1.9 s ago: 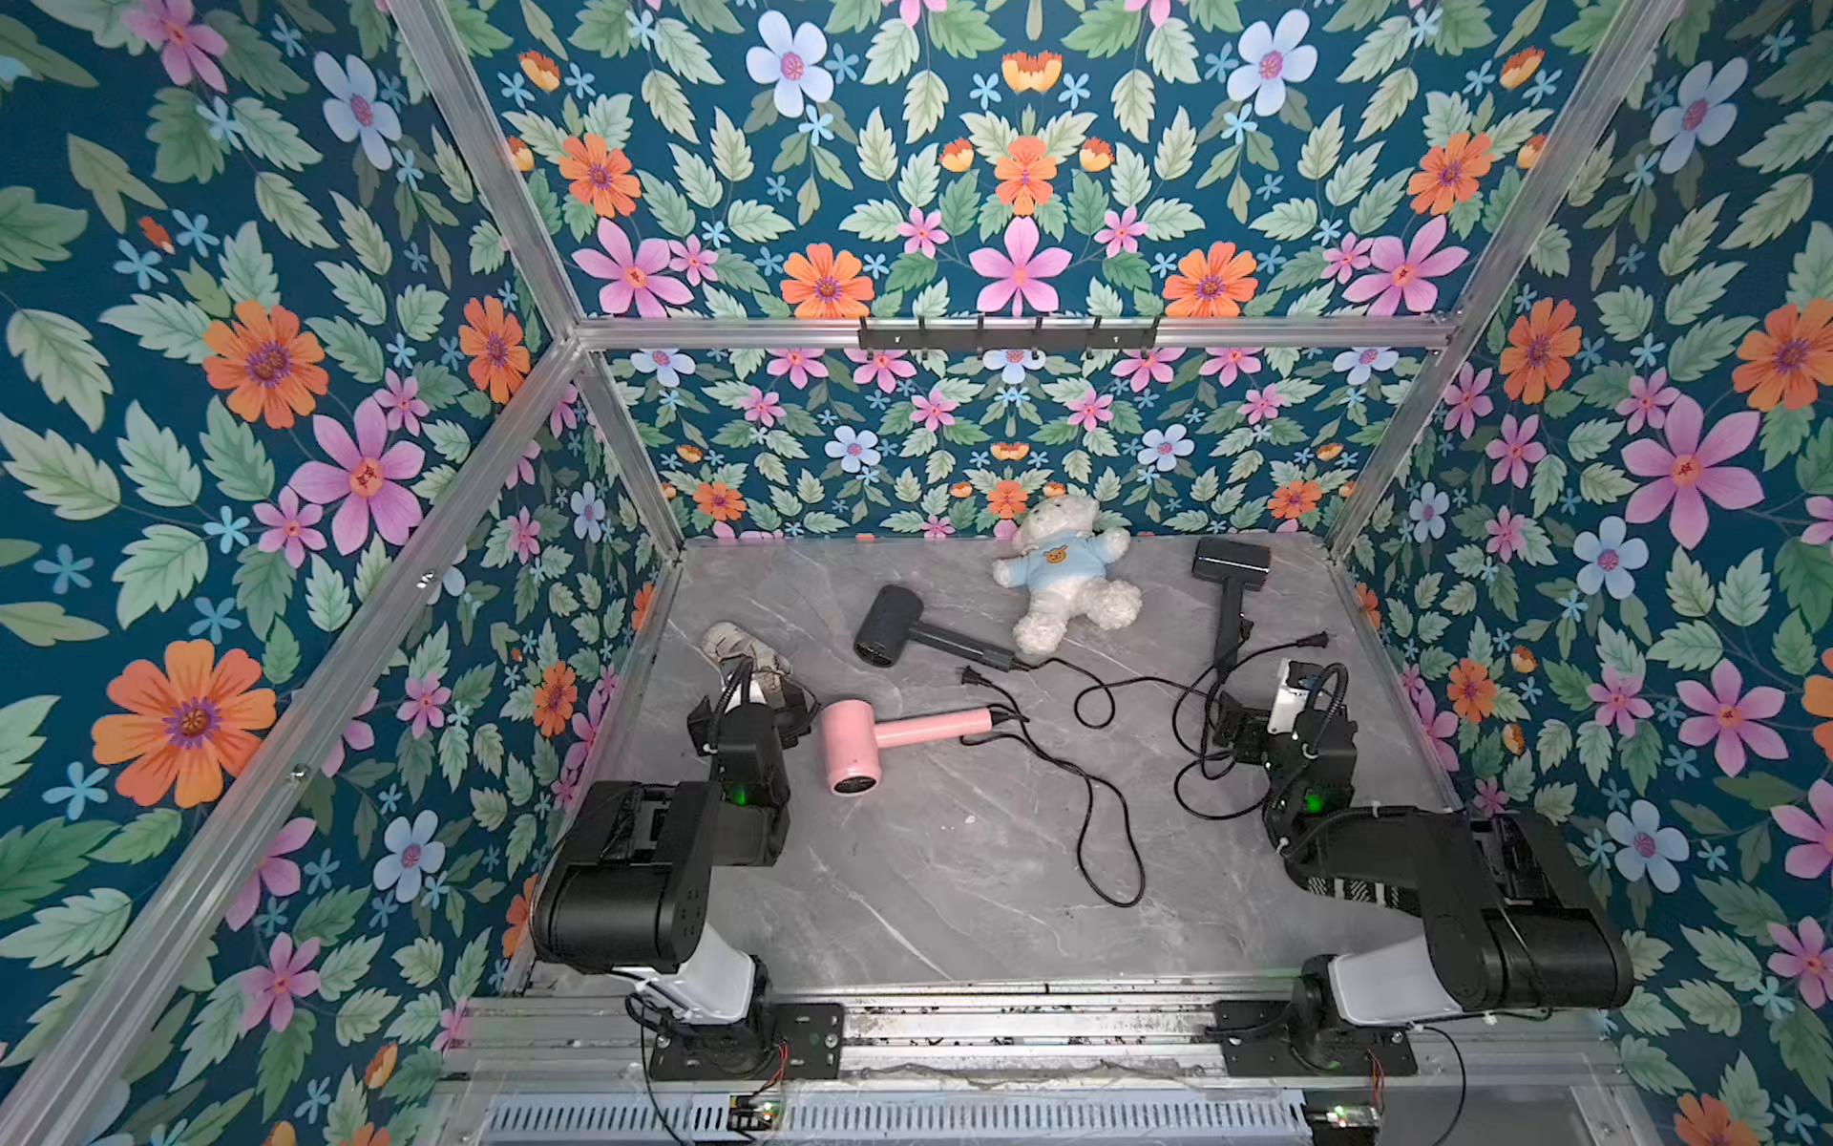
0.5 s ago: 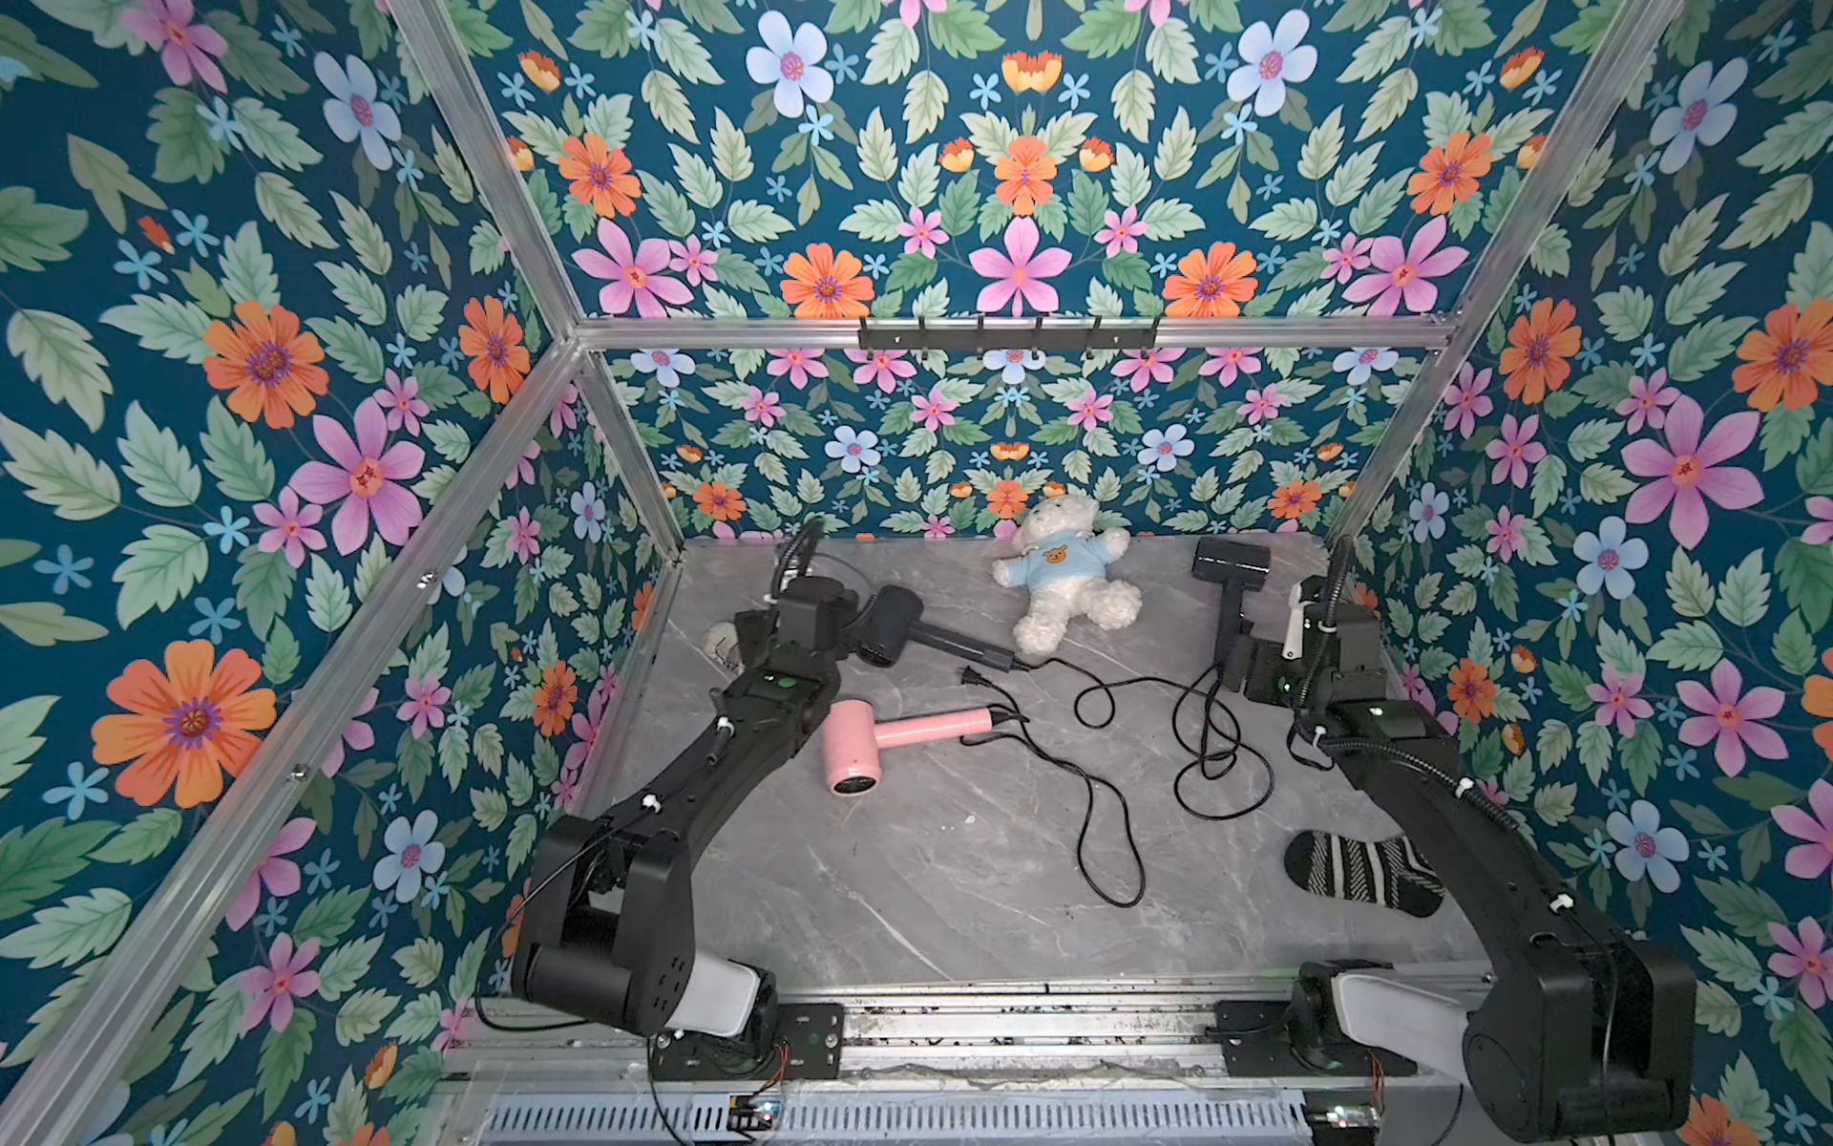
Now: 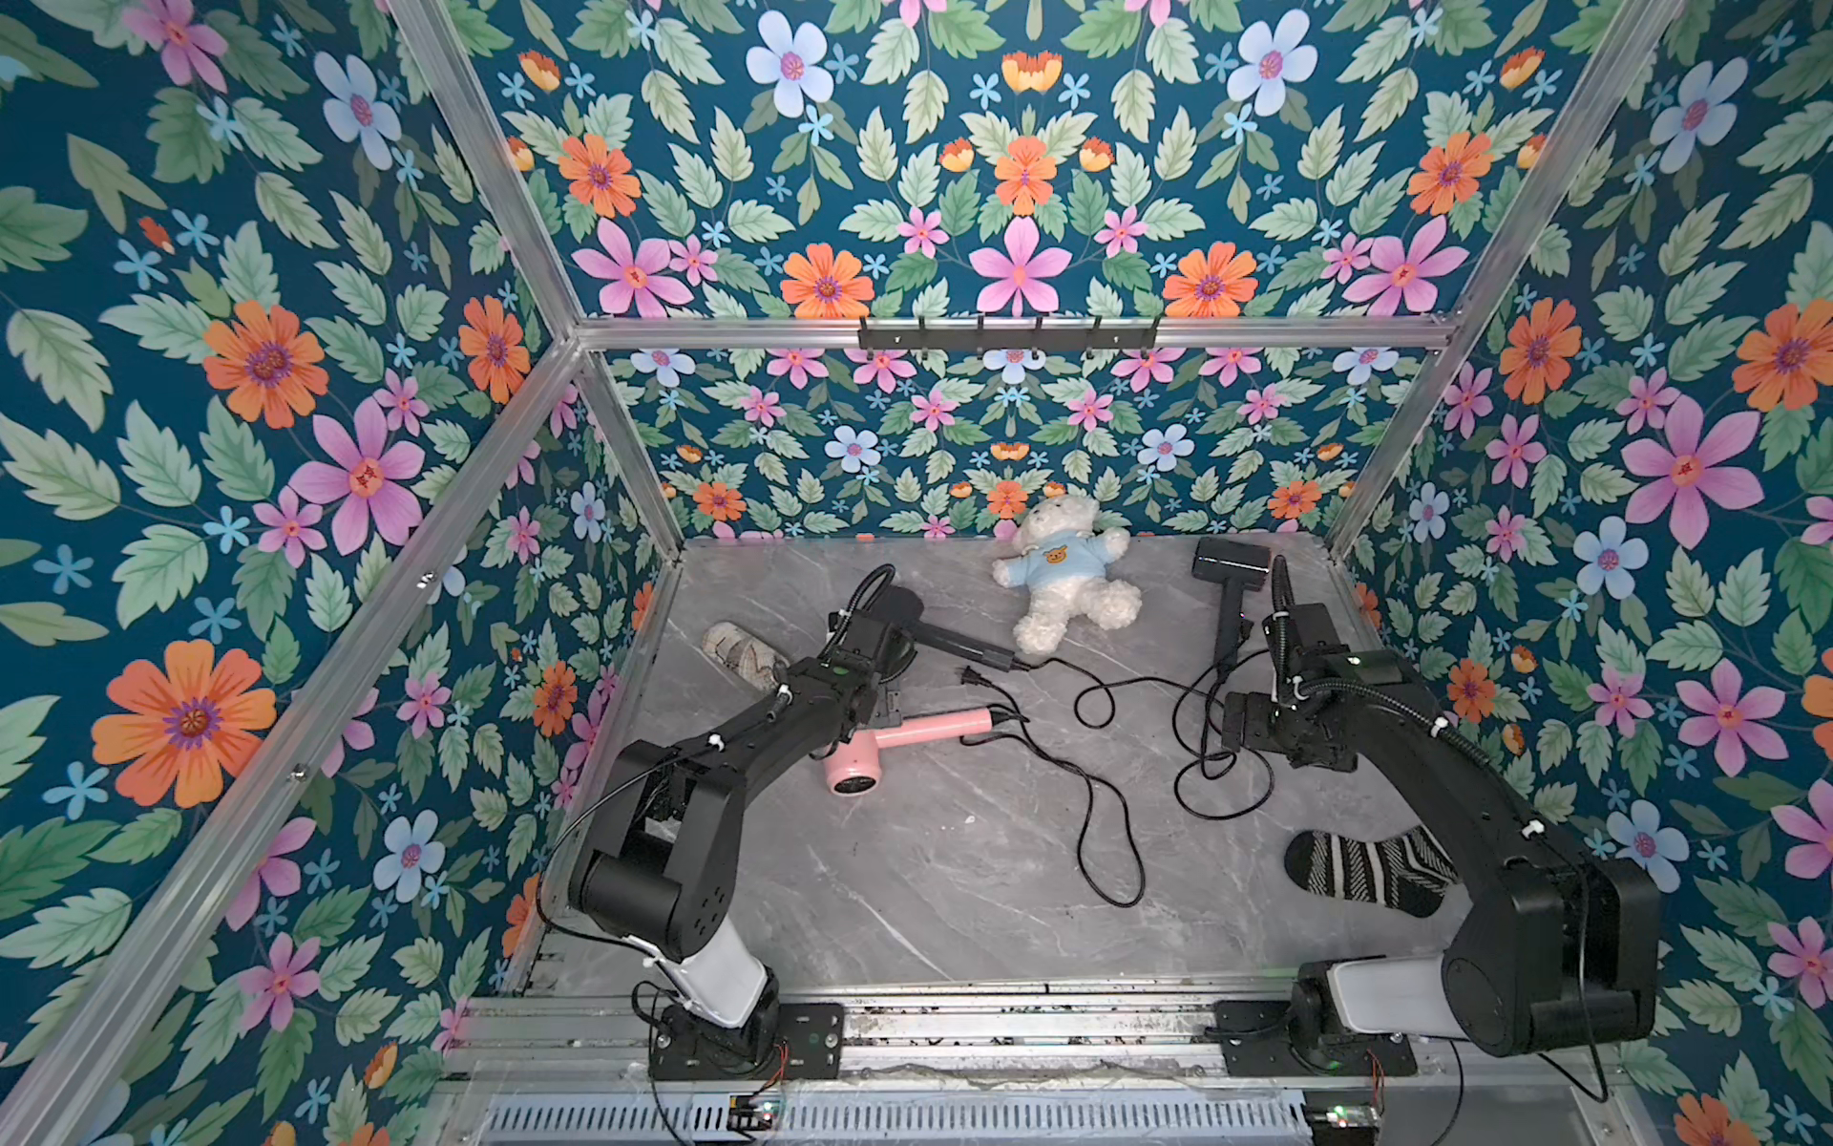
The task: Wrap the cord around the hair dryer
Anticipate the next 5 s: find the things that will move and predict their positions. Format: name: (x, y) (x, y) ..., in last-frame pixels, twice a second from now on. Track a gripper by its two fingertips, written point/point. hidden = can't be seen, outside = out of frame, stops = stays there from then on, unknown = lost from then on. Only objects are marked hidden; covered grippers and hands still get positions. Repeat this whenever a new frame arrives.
pink hair dryer: (894, 736) (899, 745) (899, 725) (893, 717) (891, 753) (897, 748) (897, 748) (898, 746) (902, 735) (895, 673) (899, 634)
robot's left gripper: (809, 709)/(876, 705) (827, 723)/(879, 718) (832, 693)/(881, 694) (826, 662)/(879, 671) (840, 714)/(888, 724) (844, 685)/(906, 699) (824, 731)/(890, 748) (829, 754)/(892, 772) (840, 748)/(887, 761) (803, 694)/(856, 710) (809, 640)/(865, 654)
robot's right gripper: (1231, 740)/(1310, 755) (1221, 751)/(1298, 767) (1187, 740)/(1254, 751) (1079, 737)/(1126, 733) (1072, 746)/(1114, 741) (1087, 755)/(1133, 751) (1093, 759)/(1143, 757) (1096, 762)/(1146, 759) (1098, 774)/(1147, 771) (1043, 754)/(1077, 747) (1045, 747)/(1069, 733)

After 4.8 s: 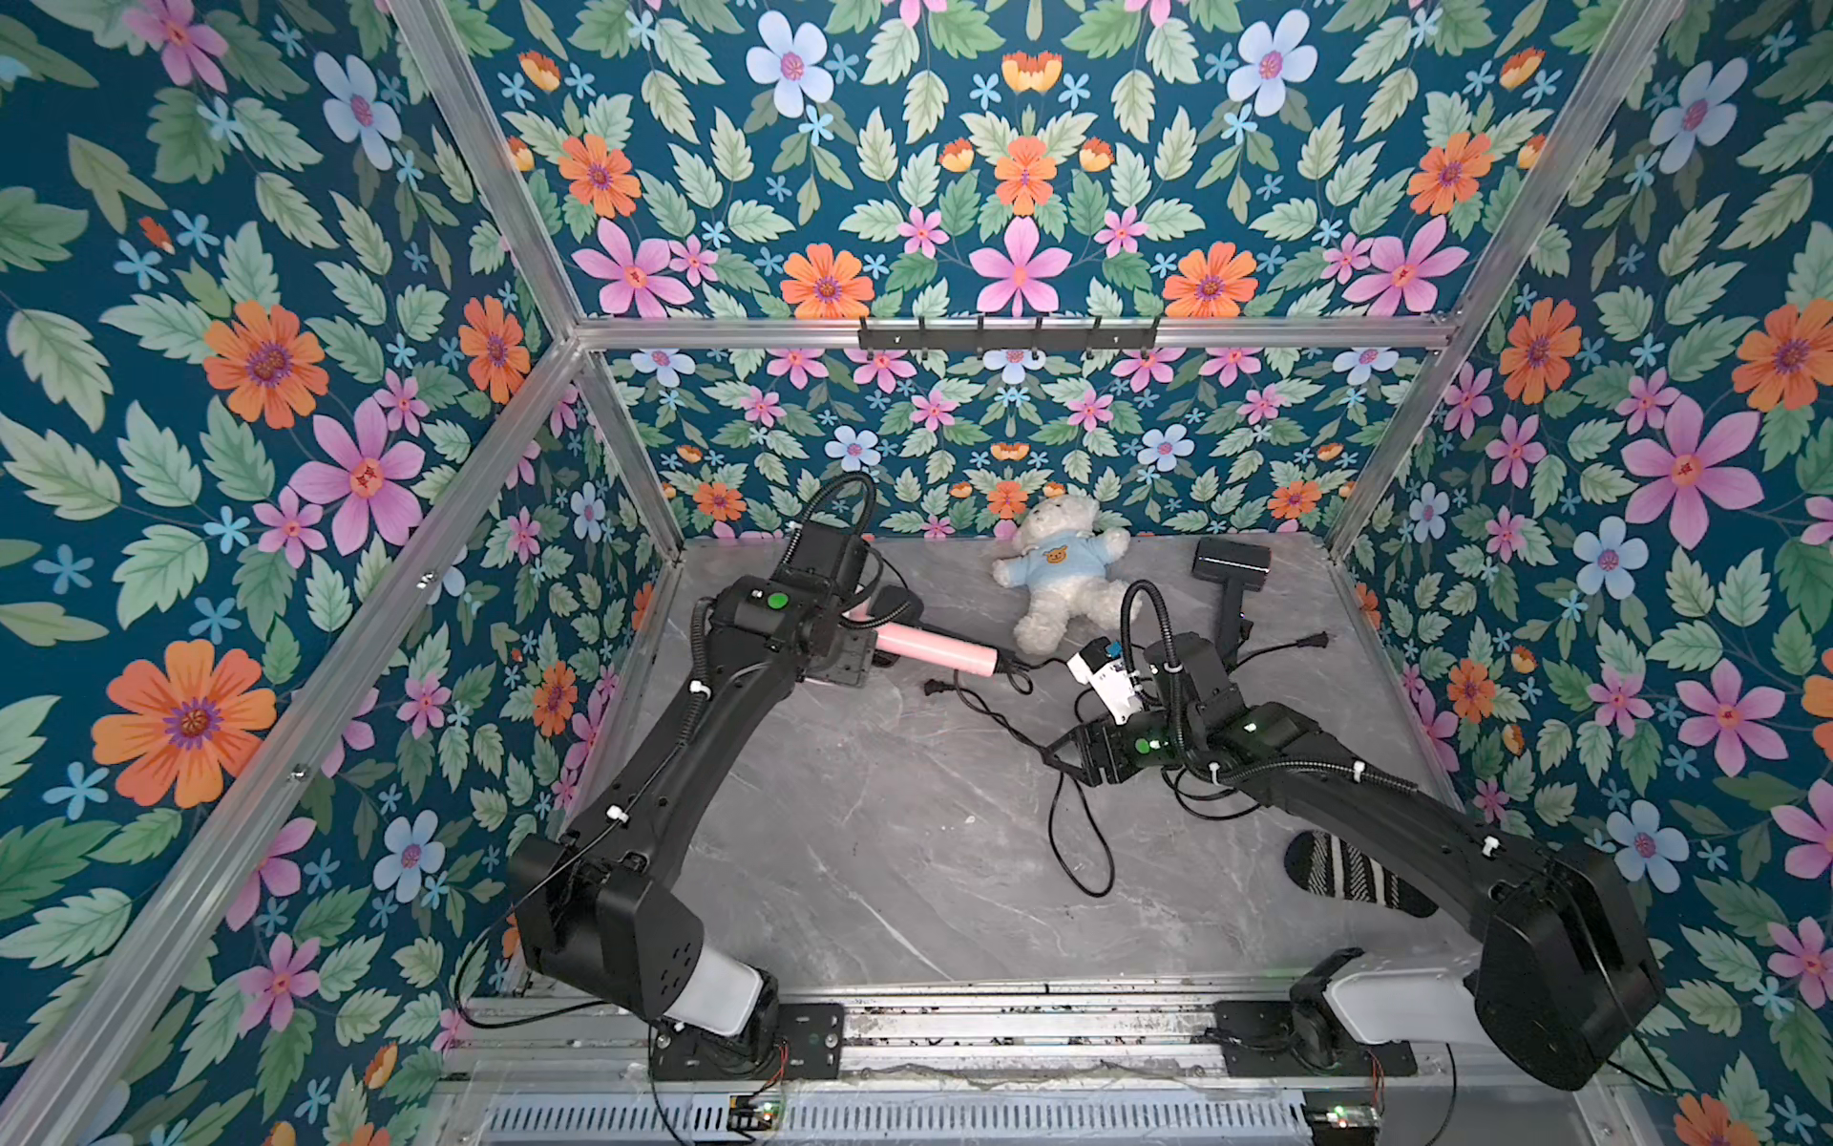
pink hair dryer: (891, 636) (911, 630) (919, 614) (878, 587) (832, 556) (819, 535) (829, 535) (833, 542) (839, 550) (733, 541) (628, 532)
black power cord of the pink hair dryer: (1048, 768) (1046, 782) (1025, 774) (1006, 755) (969, 719) (947, 660) (966, 622) (974, 638) (982, 645) stops
robot's left gripper: (797, 646)/(854, 660) (830, 647)/(886, 661) (833, 640)/(888, 652) (814, 620)/(870, 626) (734, 596)/(795, 592) (757, 584)/(813, 576) (768, 583)/(824, 576) (773, 590)/(828, 582) (778, 602)/(830, 591) (718, 575)/(775, 558) (499, 597)/(565, 562)
robot's right gripper: (1043, 757)/(1072, 742) (1028, 713)/(1045, 697) (1011, 717)/(1019, 702) (1012, 716)/(1015, 713) (1036, 716)/(1037, 715) (1058, 724)/(1086, 708) (1017, 713)/(1041, 687) (986, 719)/(1002, 704) (965, 709)/(982, 699) (999, 707)/(1001, 706) (1175, 727)/(1178, 727)

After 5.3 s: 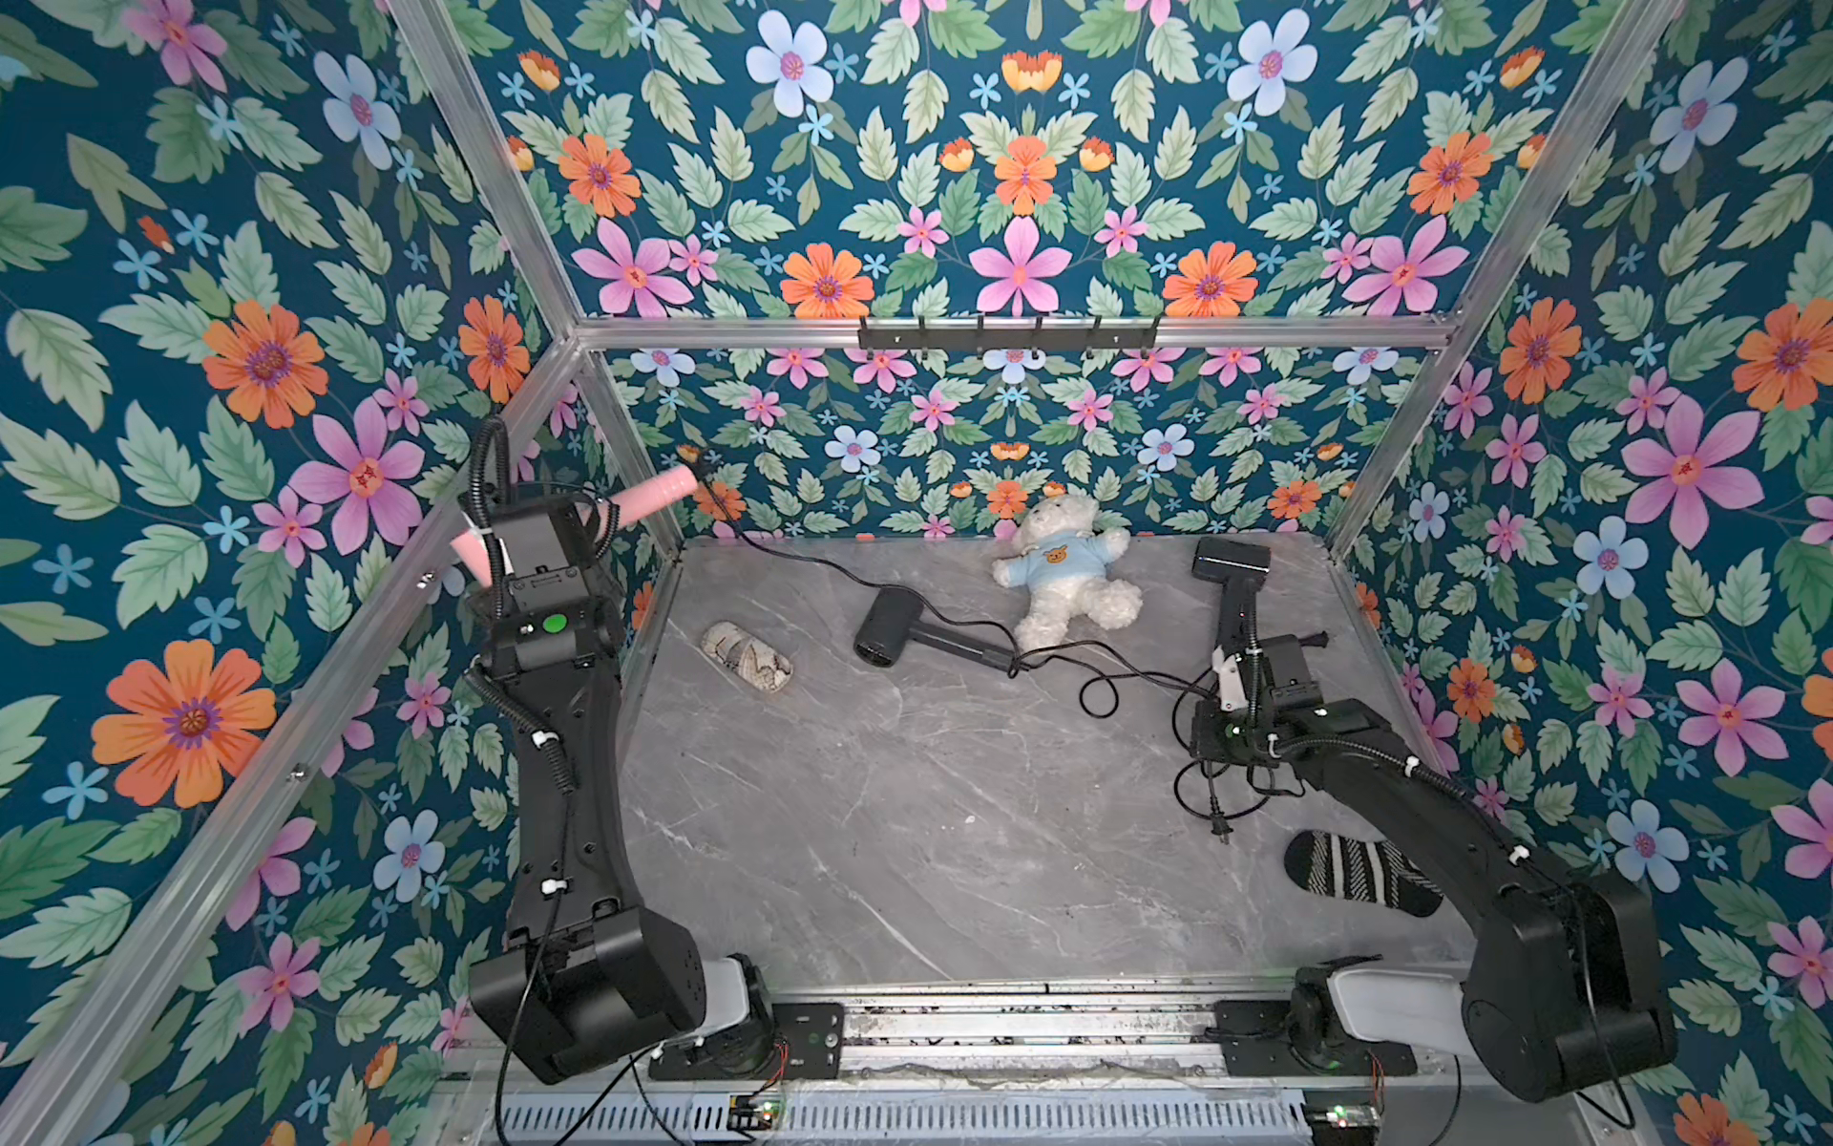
pink hair dryer: (564, 527) (706, 549) (823, 562) (842, 536) (857, 537) (865, 549) (872, 574) (853, 613) (872, 649) (914, 671) (951, 659)
black power cord of the pink hair dryer: (988, 650) (988, 695) (987, 722) (982, 682) (1002, 687) (1005, 700) (1003, 726) (1042, 772) (1064, 777) (1075, 767) (1086, 774)
robot's left gripper: (506, 604)/(571, 570) (731, 615)/(788, 605) (733, 598)/(792, 583) (770, 587)/(828, 570) (798, 589)/(854, 572) (803, 593)/(858, 575) (805, 618)/(859, 600) (778, 667)/(831, 652) (780, 668)/(835, 674) (860, 696)/(909, 717) (904, 677)/(949, 683)
robot's right gripper: (1191, 736)/(1193, 736) (1082, 724)/(1084, 723) (1101, 777)/(1122, 762) (1042, 701)/(1069, 689) (990, 649)/(1014, 639) (964, 632)/(984, 625) (968, 659)/(970, 658) (980, 721)/(983, 719) (1013, 688)/(1015, 685) (1048, 676)/(1050, 673) (1058, 691)/(1060, 689)

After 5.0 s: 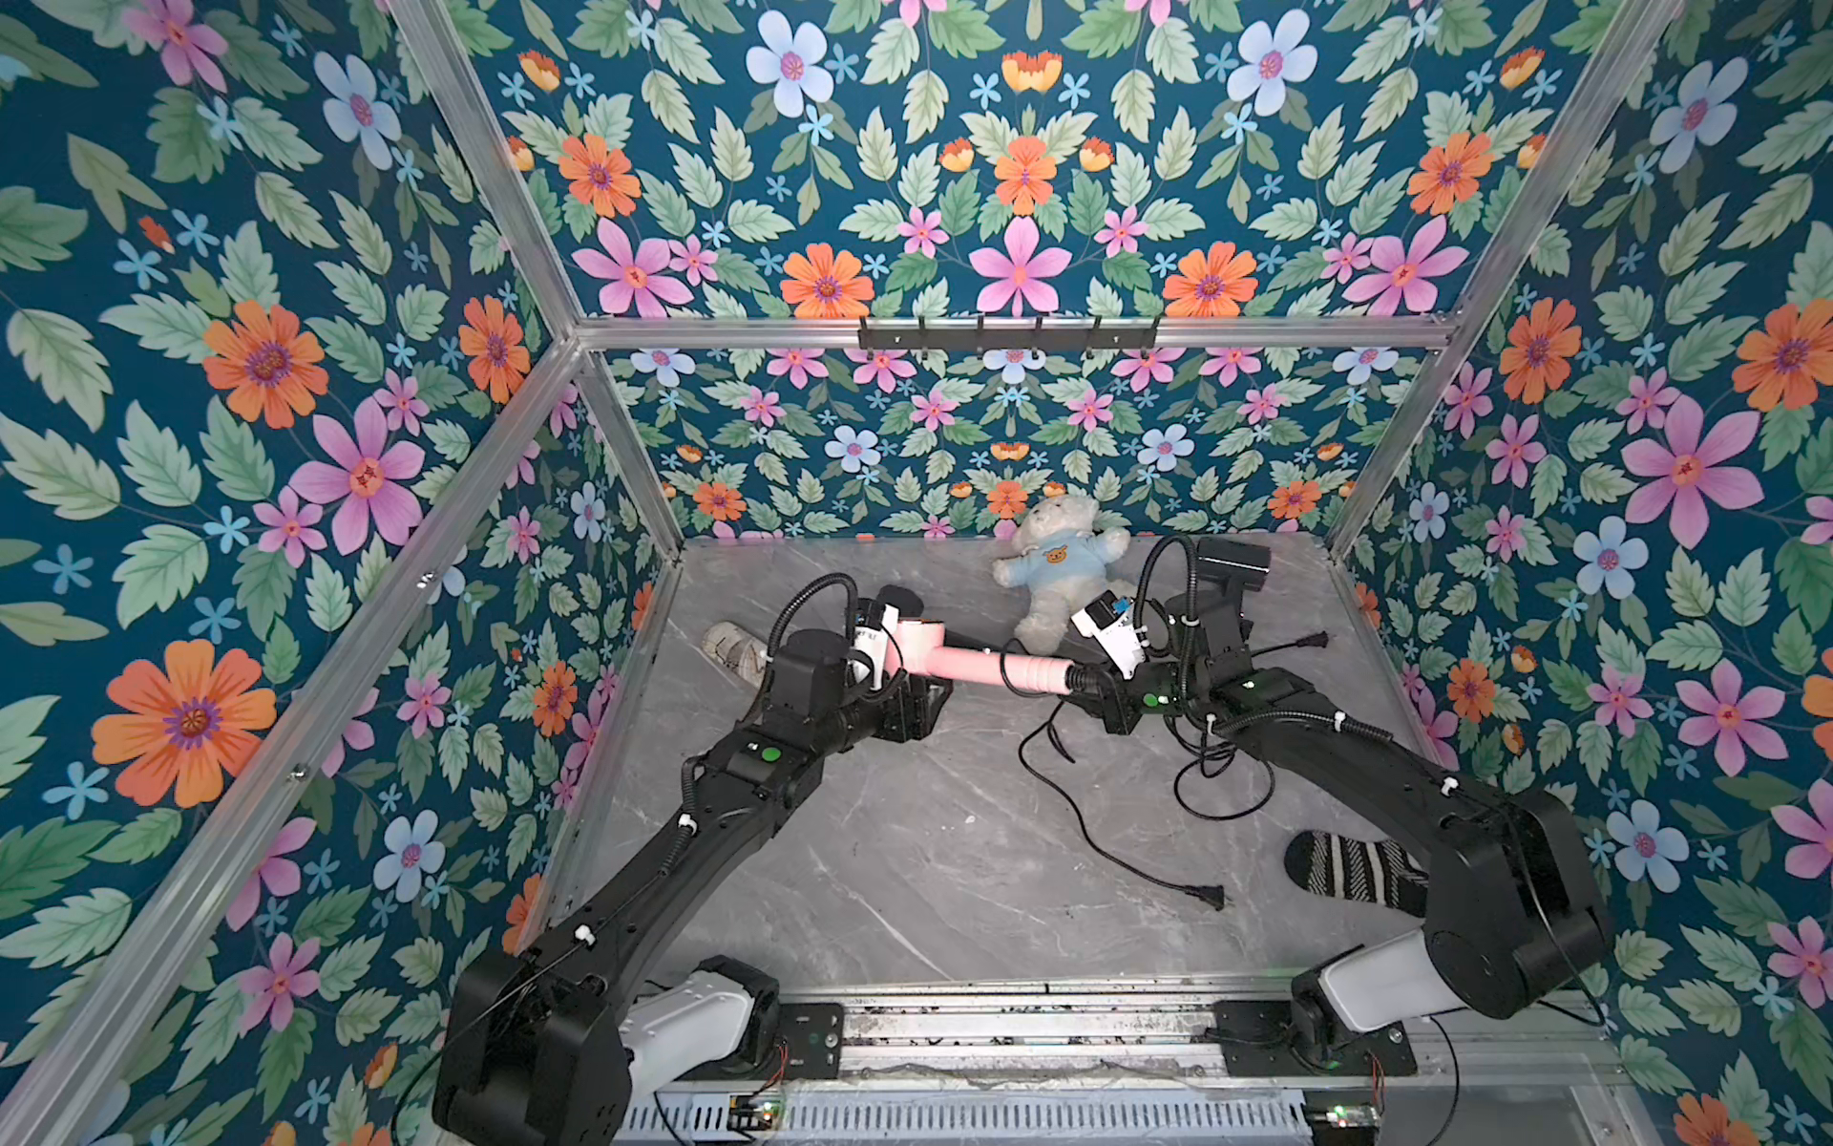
pink hair dryer: (951, 659) (902, 625) (874, 642) (922, 676) (965, 733) (949, 694) (931, 627) (926, 609) (925, 605) (902, 608) (865, 610)
black power cord of the pink hair dryer: (1086, 774) (1063, 765) (1063, 771) (1082, 783) (1094, 799) (1081, 802) (1059, 752) (1065, 709) (1079, 702) (1063, 724) (1037, 745)
robot's left gripper: (904, 677)/(949, 683) (840, 675)/(888, 657) (802, 686)/(856, 673) (841, 691)/(892, 706) (900, 739)/(946, 767) (878, 698)/(933, 712) (852, 654)/(910, 649) (853, 643)/(912, 633) (856, 639)/(914, 630) (850, 643)/(908, 632) (797, 669)/(849, 643)
robot's right gripper: (1058, 691)/(1060, 689) (1018, 718)/(1020, 716) (1006, 703)/(1007, 701) (1067, 697)/(1068, 694) (1059, 709)/(1060, 706) (1030, 715)/(1031, 713) (1008, 682)/(1017, 672) (1030, 695)/(1053, 681) (1040, 750)/(1062, 737) (1038, 761)/(1038, 760) (1023, 833)/(1025, 831)

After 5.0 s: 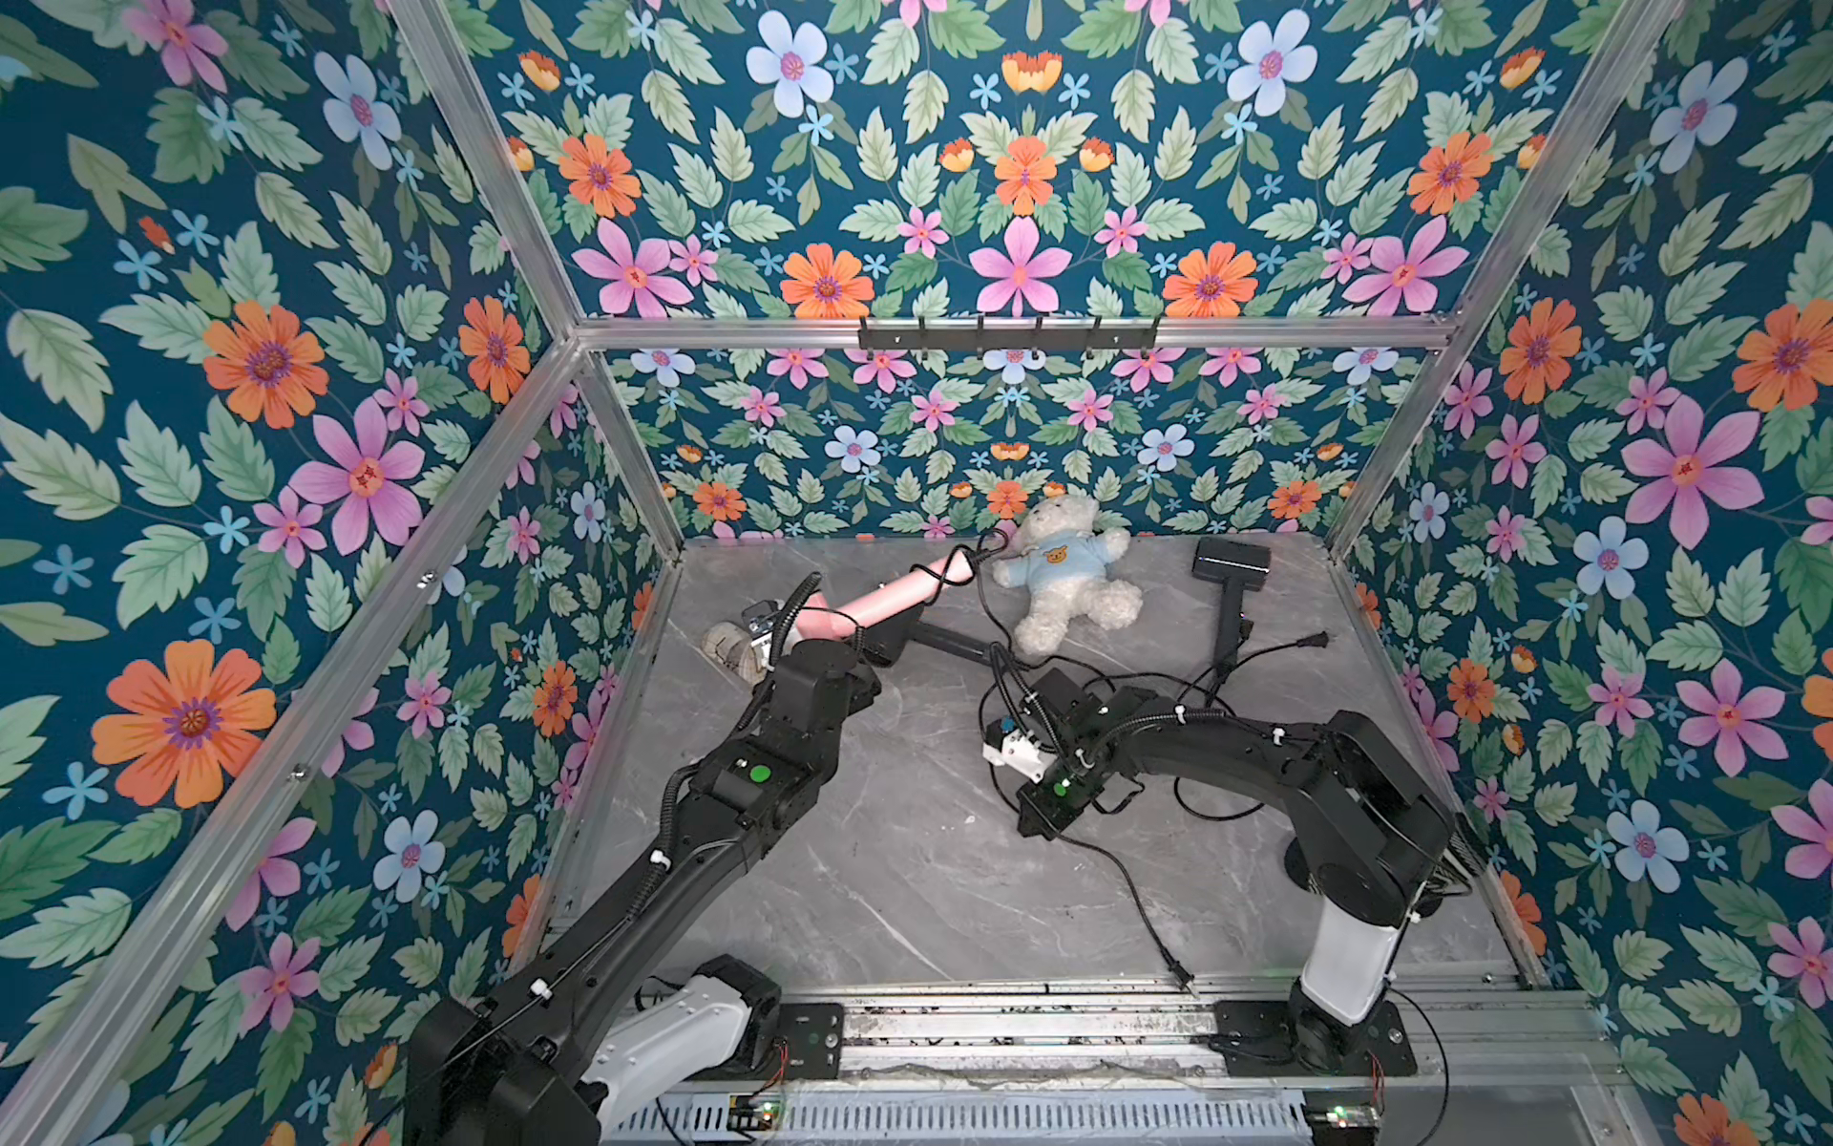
pink hair dryer: (865, 610) (819, 627) (882, 639) (913, 672) (876, 635) (856, 643) (897, 676) (951, 712) (918, 652) (863, 620) (821, 656)
black power cord of the pink hair dryer: (1037, 745) (1008, 751) (1066, 673) (1094, 668) (1079, 654) (1035, 650) (1036, 647) (1048, 643) (1056, 630) (1036, 639) (1001, 662)
robot's left gripper: (797, 669)/(849, 643) (765, 703)/(807, 668) (818, 688)/(865, 671) (882, 720)/(923, 714) (830, 683)/(870, 658) (805, 694)/(848, 671) (830, 708)/(877, 698) (891, 736)/(935, 743) (925, 688)/(952, 694) (798, 676)/(843, 654) (747, 721)/(796, 698)
robot's right gripper: (1023, 833)/(1025, 831) (1010, 843)/(1011, 841) (1090, 705)/(1092, 703) (1141, 661)/(1143, 660) (1125, 741)/(1127, 738) (1069, 680)/(1070, 676) (1007, 529)/(1009, 526) (1070, 479)/(1072, 476) (1106, 579)/(1108, 577) (1079, 672)/(1081, 670) (1032, 677)/(1034, 674)

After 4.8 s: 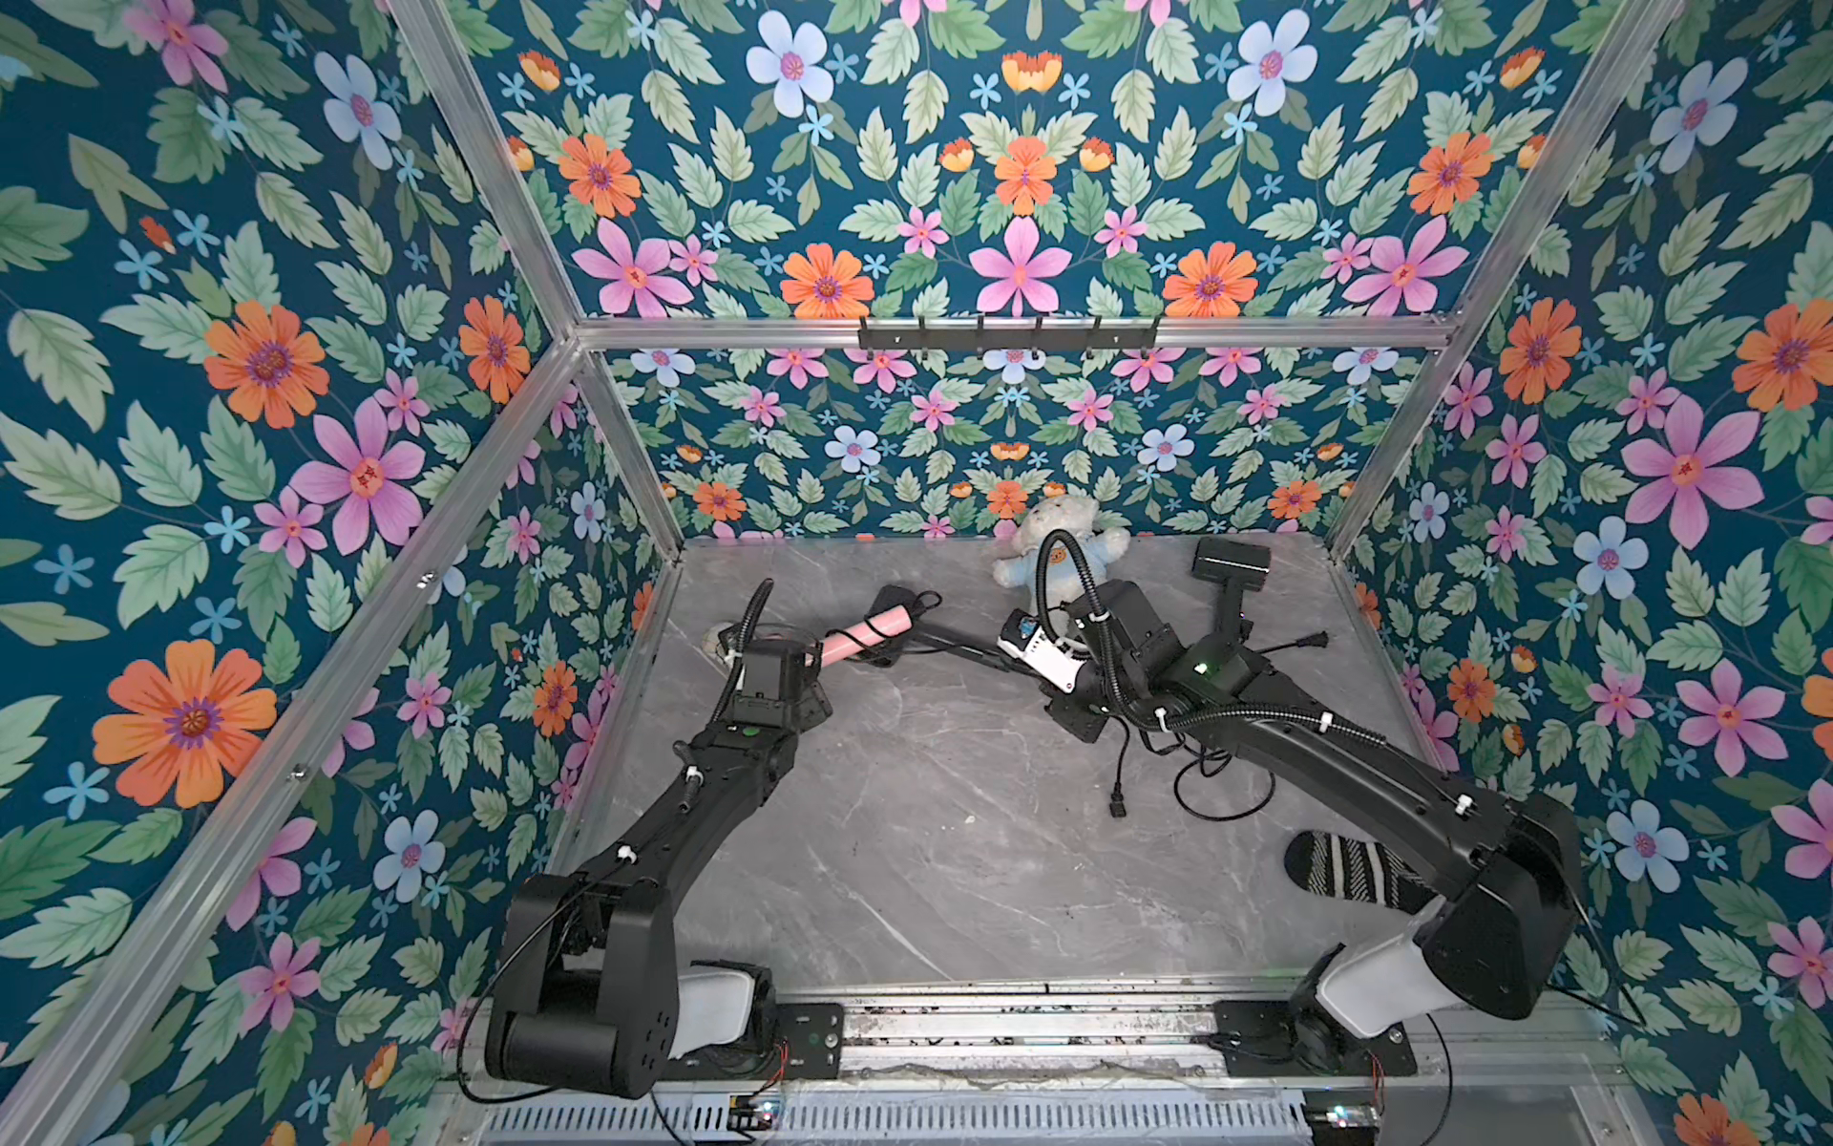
pink hair dryer: (831, 647) (808, 668) (816, 670) (902, 696) (931, 702) (867, 661) (808, 639) (816, 639) (825, 645) (884, 665) (940, 692)
black power cord of the pink hair dryer: (1000, 665) (1002, 659) (994, 622) (1002, 630) (1048, 642) (1018, 640) (982, 642) (988, 676) (980, 682) (1000, 672) (1027, 673)
robot's left gripper: (755, 710)/(803, 686) (745, 723)/(794, 702) (757, 717)/(806, 701) (819, 713)/(869, 718) (879, 708)/(919, 718) (854, 656)/(883, 636) (754, 709)/(798, 677) (745, 711)/(791, 681) (764, 708)/(808, 679) (791, 683)/(841, 669) (876, 707)/(924, 721)
robot's right gripper: (1044, 690)/(1045, 687) (1044, 633)/(1046, 630) (1053, 555)/(1055, 551) (1066, 483)/(1068, 480) (1123, 533)/(1126, 531) (1088, 635)/(1090, 633) (1052, 664)/(1054, 662) (1037, 708)/(1040, 705) (998, 729)/(999, 726) (1003, 672)/(1004, 669) (1003, 591)/(1005, 588)

